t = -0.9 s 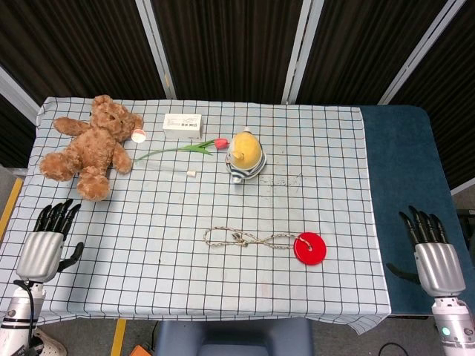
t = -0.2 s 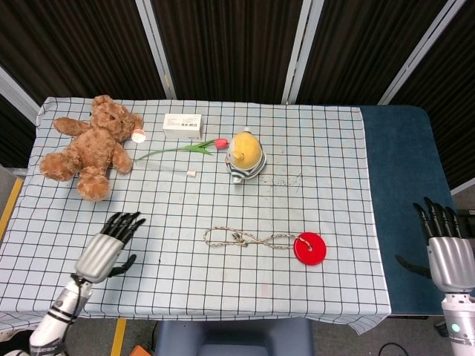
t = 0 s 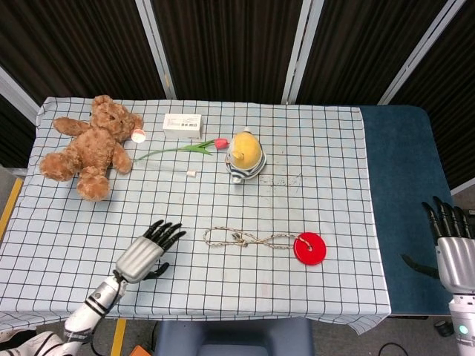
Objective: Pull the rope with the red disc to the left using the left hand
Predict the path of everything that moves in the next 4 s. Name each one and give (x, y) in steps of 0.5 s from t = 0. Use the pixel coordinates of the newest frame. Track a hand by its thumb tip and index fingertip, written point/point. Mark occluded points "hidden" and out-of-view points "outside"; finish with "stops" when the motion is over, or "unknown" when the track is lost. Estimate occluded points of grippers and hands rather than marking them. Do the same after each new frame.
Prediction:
red disc: (310, 248) (310, 248) (310, 248) (310, 248) (310, 248) (240, 240) (108, 225) stops
knotted beige rope: (251, 239) (251, 239) (251, 239) (251, 239) (252, 239) (180, 222) (46, 219) (60, 212) (99, 220)
left robot hand: (168, 263)/(186, 232) (206, 258)/(226, 232) (209, 254)/(222, 238) (211, 252)/(219, 240) (213, 243)/(217, 237) (127, 214)/(129, 207) outside (23, 216)/(22, 193) (86, 221)/(85, 178)
right robot hand: (402, 255)/(423, 202) (417, 256)/(443, 204) (418, 255)/(445, 205) (419, 256)/(445, 205) (418, 254)/(445, 204) (415, 253)/(440, 202) (407, 254)/(430, 202) (413, 256)/(438, 205) (411, 255)/(436, 204)

